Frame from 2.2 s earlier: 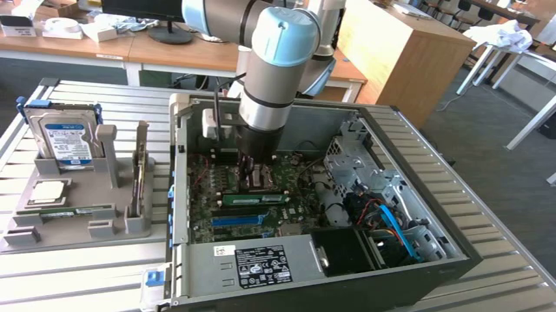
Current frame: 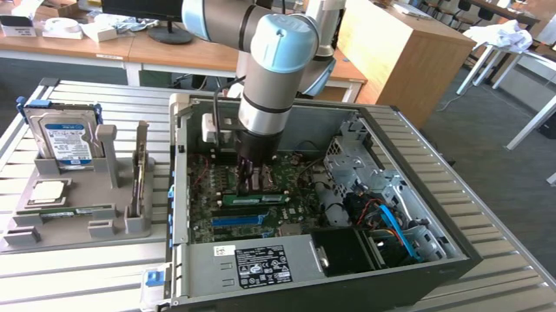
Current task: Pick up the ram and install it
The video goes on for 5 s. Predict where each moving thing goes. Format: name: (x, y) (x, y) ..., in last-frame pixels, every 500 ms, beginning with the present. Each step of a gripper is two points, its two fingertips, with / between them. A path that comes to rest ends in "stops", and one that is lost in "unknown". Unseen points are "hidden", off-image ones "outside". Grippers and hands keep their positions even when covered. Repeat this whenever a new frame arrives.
gripper: (241, 196)/(241, 196) (241, 197)/(241, 197) (241, 197)/(241, 197) (240, 198)/(240, 198) (240, 198)/(240, 198) (240, 198)/(240, 198) (241, 197)/(241, 197) (242, 192)/(242, 192) (243, 186)/(243, 186) (245, 177)/(245, 178) (247, 169)/(247, 169)

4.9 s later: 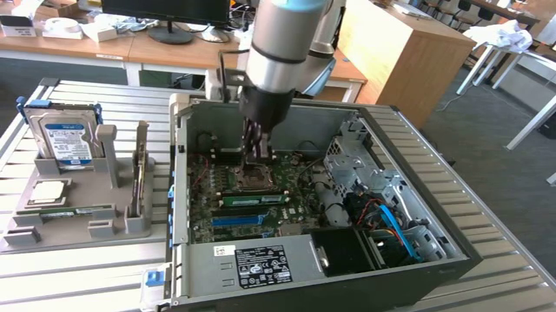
gripper: (246, 170)/(246, 170) (248, 162)/(248, 162) (250, 155)/(250, 155) (250, 154)/(250, 154) (252, 154)/(252, 154) (258, 154)/(258, 154) (264, 154)/(264, 154) (270, 154)/(270, 154) stops

